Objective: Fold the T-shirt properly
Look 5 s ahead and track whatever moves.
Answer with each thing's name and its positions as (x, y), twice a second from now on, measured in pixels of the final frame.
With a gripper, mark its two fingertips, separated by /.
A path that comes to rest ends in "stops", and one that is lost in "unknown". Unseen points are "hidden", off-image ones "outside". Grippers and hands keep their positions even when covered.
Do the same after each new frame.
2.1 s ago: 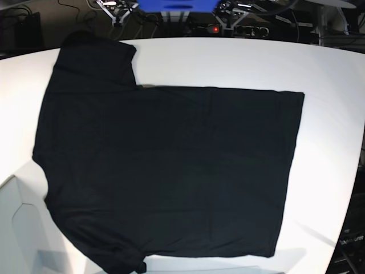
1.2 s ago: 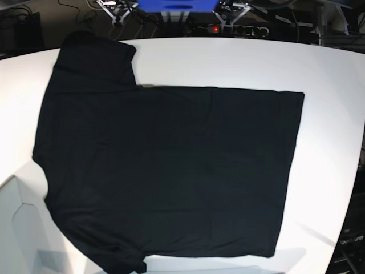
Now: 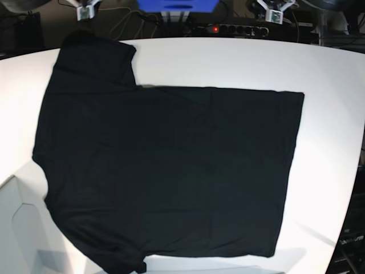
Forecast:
black T-shirt: (159, 159) (159, 159) (159, 159) (159, 159) (159, 159) (159, 158) (159, 158) (159, 157) (160, 154) stops
robot's left gripper: (258, 15)/(258, 15) (302, 63)/(288, 63) (314, 94)/(295, 100) (310, 96)/(292, 103) (294, 98)/(294, 98) (294, 94)/(294, 94) (295, 94)/(294, 94) (300, 93)/(300, 93) (301, 92)/(301, 92) (300, 88)/(300, 88) (300, 87)/(300, 87)
robot's right gripper: (95, 12)/(94, 12) (92, 57)/(83, 58) (86, 79)/(68, 82) (80, 82)/(62, 85) (69, 82)/(51, 83) (66, 82)/(50, 84) (63, 82)/(48, 83) (62, 83)/(50, 83) (63, 81)/(62, 81) (46, 84)/(44, 84) (54, 73)/(38, 75)

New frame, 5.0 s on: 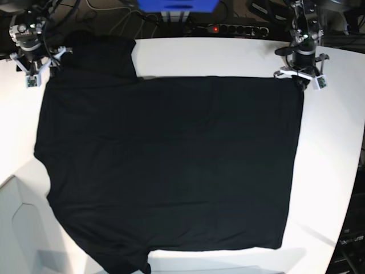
black T-shirt: (160, 151) (160, 151) (160, 151) (159, 152) (160, 159) (161, 173) (162, 185) (161, 193) stops
robot's left gripper: (300, 87)/(300, 87) (300, 87)/(300, 87) (300, 87)/(300, 87) (300, 87)/(300, 88) (308, 100)/(308, 100) (312, 128)/(312, 128) (312, 147)/(311, 148) (312, 166)/(311, 166) (309, 166)/(308, 166) (302, 179)/(301, 179) (306, 176)/(294, 183)
robot's right gripper: (54, 73)/(38, 75) (62, 71)/(46, 72) (58, 74)/(57, 74) (46, 81)/(45, 81) (45, 91)/(44, 92) (48, 122)/(47, 122) (58, 162)/(57, 162) (54, 191)/(53, 191) (59, 192)/(58, 192) (59, 199)/(58, 199) (70, 198)/(60, 199)

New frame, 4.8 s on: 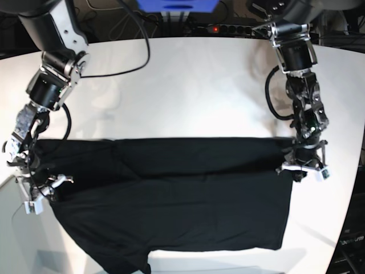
black T-shirt: (161, 195) (161, 195) (162, 195) (163, 194) (164, 194) (163, 192) (160, 180) (160, 154) (159, 153) (158, 168) (159, 157)
robot's left gripper: (301, 178)/(297, 180) (308, 175)/(295, 182) (307, 143)/(295, 151) (301, 146)/(300, 147) (301, 146)/(300, 146) (301, 144)/(300, 145) (302, 132)/(301, 132) (304, 101)/(303, 101) (320, 96)/(319, 97) (331, 132)/(330, 133) (327, 118)/(326, 119)
robot's right gripper: (59, 199)/(58, 199) (72, 197)/(57, 197) (59, 170)/(44, 171) (48, 155)/(34, 153) (52, 149)/(39, 147) (46, 143)/(43, 143) (38, 126)/(37, 126) (31, 105)/(29, 105) (23, 101)/(21, 101) (12, 161)/(10, 161) (19, 126)/(17, 126)

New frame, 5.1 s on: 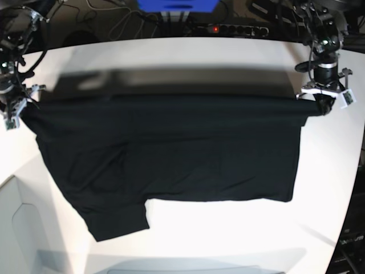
black T-shirt: (159, 153) (163, 132) (164, 125) (164, 121) (163, 118) stops
robot's left gripper: (326, 113)/(325, 113) (313, 78)/(312, 78) (311, 64)/(311, 65) (311, 60)/(310, 60) (321, 60)/(307, 66) (338, 106)/(325, 115) (328, 157)/(310, 170) (310, 175)/(291, 185) (300, 177)/(280, 184) (290, 180)/(289, 180) (287, 179)/(286, 179)
robot's right gripper: (21, 114)/(19, 115) (29, 86)/(28, 86) (36, 69)/(35, 70) (32, 63)/(30, 63) (27, 65)/(16, 67) (37, 134)/(24, 136) (74, 190)/(60, 193) (75, 185)/(62, 185) (73, 184)/(60, 182) (69, 182)/(64, 181) (64, 180)/(63, 180)

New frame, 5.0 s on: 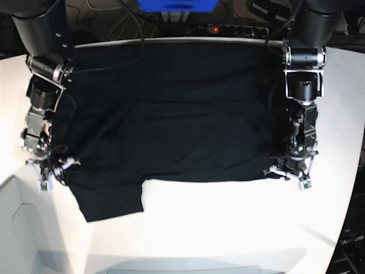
black T-shirt: (162, 117) (163, 114) (165, 100) (164, 88) (164, 87) stops
robot's left gripper: (287, 179)/(286, 179) (301, 179)/(300, 179) (309, 151)/(308, 151) (311, 114)/(310, 114) (315, 123)/(314, 124) (314, 114)/(313, 114) (310, 104)/(309, 104) (316, 95)/(303, 102) (318, 93)/(303, 101) (324, 89)/(310, 97) (324, 89)/(309, 97)
robot's right gripper: (64, 180)/(63, 180) (54, 177)/(53, 177) (50, 156)/(49, 156) (51, 123)/(49, 123) (40, 122)/(38, 123) (42, 109)/(40, 109) (45, 100)/(44, 100) (45, 101)/(30, 103) (69, 140)/(52, 145) (80, 141)/(65, 144) (67, 138)/(66, 139)

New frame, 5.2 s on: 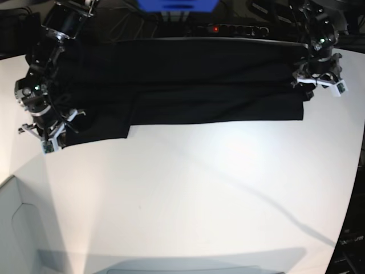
robot's left gripper: (324, 88)/(309, 97) (325, 88)/(310, 97) (324, 88)/(309, 97) (326, 87)/(311, 95) (340, 84)/(325, 93) (312, 78)/(298, 86) (309, 74)/(296, 82) (309, 74)/(296, 82) (309, 73)/(296, 82) (309, 74)/(295, 82) (315, 80)/(296, 91)
robot's right gripper: (64, 143)/(63, 143) (54, 111)/(53, 111) (40, 71)/(39, 71) (45, 58)/(44, 58) (39, 57)/(38, 56) (38, 74)/(37, 74) (36, 85)/(35, 85) (34, 94)/(33, 94) (36, 87)/(32, 86) (31, 94)/(19, 92) (65, 80)/(52, 79)

